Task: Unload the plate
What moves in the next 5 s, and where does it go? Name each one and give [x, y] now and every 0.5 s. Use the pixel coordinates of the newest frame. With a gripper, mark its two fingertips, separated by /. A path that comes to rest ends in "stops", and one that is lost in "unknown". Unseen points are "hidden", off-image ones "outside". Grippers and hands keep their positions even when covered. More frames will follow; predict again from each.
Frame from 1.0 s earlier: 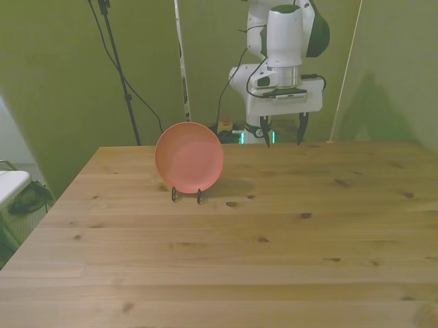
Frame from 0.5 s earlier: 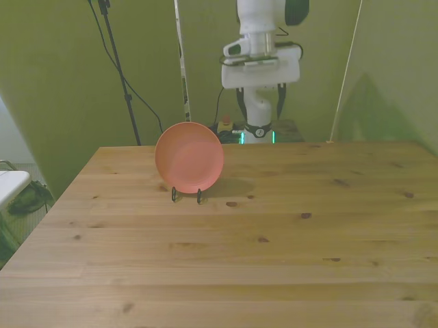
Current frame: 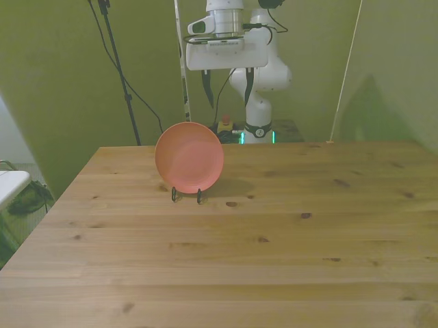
orange plate: [189, 158] [189, 158] [189, 158] [189, 158] [189, 158] [189, 158] [189, 158] [189, 157] [187, 158] [170, 156] [162, 142]
black wire plate stand: [188, 178] [188, 178] [188, 178] [188, 178] [188, 178] [188, 178] [188, 178] [188, 177] [185, 177] [172, 179] [172, 179]
gripper: [213, 105]/[243, 104] [212, 118]/[240, 107] [218, 106]/[241, 87] [179, 108]/[197, 88] [182, 123]/[194, 105] [183, 132]/[193, 113] [180, 135]/[190, 117] [175, 136]/[182, 124] [175, 131]/[177, 128] [172, 127]/[172, 127] [169, 112]/[169, 112]

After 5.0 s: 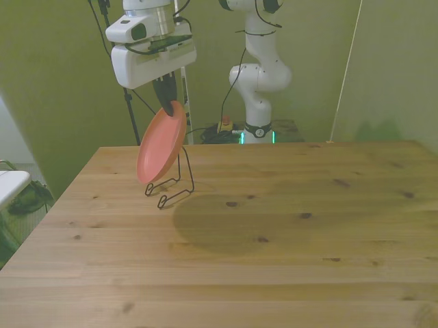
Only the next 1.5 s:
orange plate: [162, 142] [188, 200] [182, 213] [175, 226]
gripper: [169, 112]/[169, 112] [213, 163]/[213, 163] [221, 202]/[221, 202] [213, 207]/[213, 207]

